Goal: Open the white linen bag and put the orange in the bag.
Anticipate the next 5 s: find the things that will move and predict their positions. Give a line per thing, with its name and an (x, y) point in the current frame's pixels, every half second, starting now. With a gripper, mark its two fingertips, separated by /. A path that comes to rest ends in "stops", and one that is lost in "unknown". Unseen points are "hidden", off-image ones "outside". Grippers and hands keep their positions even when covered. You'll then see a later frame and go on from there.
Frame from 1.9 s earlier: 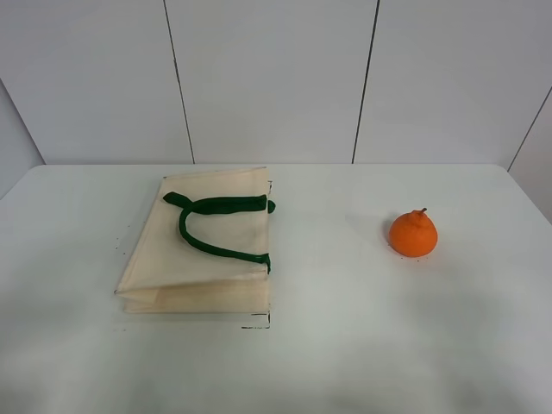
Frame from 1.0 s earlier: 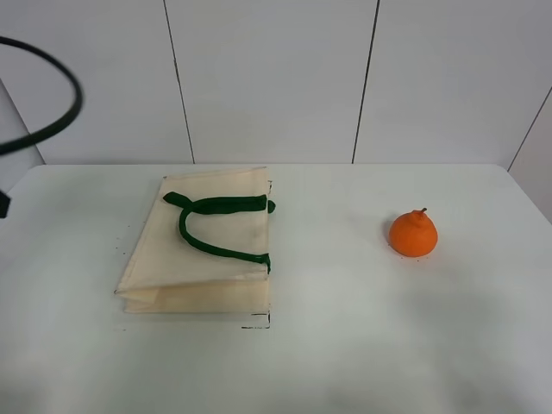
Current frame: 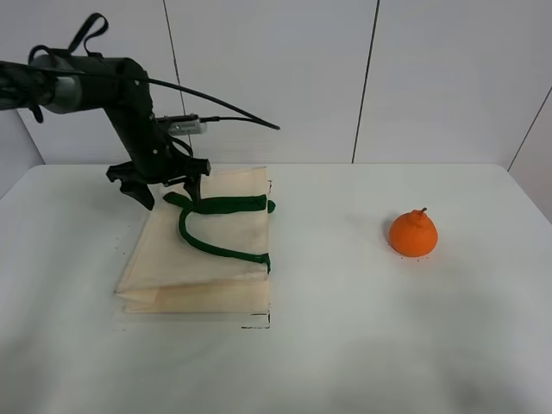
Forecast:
white linen bag with green handles: (204, 243) (204, 243) (204, 243) (204, 242) (201, 232) (199, 219) (204, 215) stops
orange: (413, 234) (413, 234) (413, 234) (413, 234) (413, 234) (413, 234) (413, 234) (413, 234) (413, 226) (340, 127) (251, 158)
left gripper: (150, 210)/(196, 205) (170, 234)/(214, 229) (176, 240)/(204, 237) (178, 214)/(187, 213) (162, 119)/(169, 119) (149, 64)/(158, 65) (148, 58)/(157, 59) stops
right gripper: outside outside outside outside outside outside outside (392, 226)/(440, 225) (406, 225)/(427, 216) (335, 127)/(359, 121) (246, 157)/(269, 151)

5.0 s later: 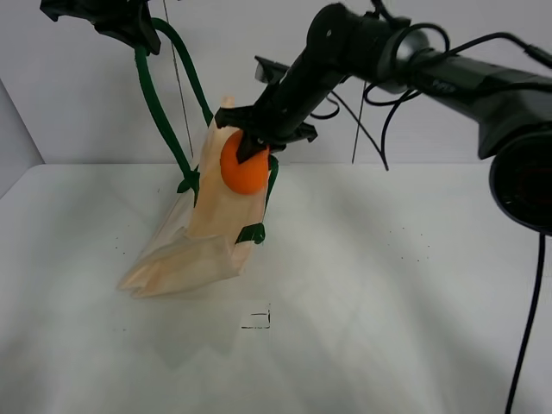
white linen bag with green handles: (208, 213) (209, 213) (214, 215) (216, 216) (216, 216) (216, 216) (216, 216) (216, 216) (216, 216) (216, 217) (218, 229)
orange: (244, 163) (229, 178) (206, 219) (203, 227) (203, 227) (203, 227) (203, 227) (203, 227) (203, 227) (203, 227) (208, 233)
left gripper: (148, 53)/(157, 54) (151, 54)/(160, 54) (153, 54)/(161, 54) (153, 54)/(161, 54) (153, 54)/(161, 54) (153, 54)/(161, 54) (153, 54)/(161, 54) (153, 54)/(161, 54) (153, 54)/(161, 54) (153, 56)/(162, 56) (167, 88)/(176, 88)
right gripper: (239, 162)/(261, 156) (224, 178)/(246, 172) (243, 186)/(288, 177) (319, 176)/(368, 169) (382, 172)/(435, 169) (401, 174)/(457, 171) (465, 257)/(527, 254) (521, 355)/(550, 355) outside outside outside

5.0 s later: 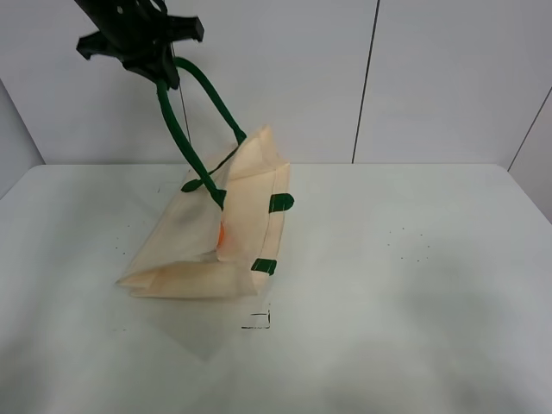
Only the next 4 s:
left gripper: (167, 88)/(176, 88) (205, 176)/(216, 176) (179, 176)/(223, 175) (138, 143)/(186, 145) (82, 139)/(131, 137) (47, 166)/(105, 164) (0, 247)/(37, 244) outside outside

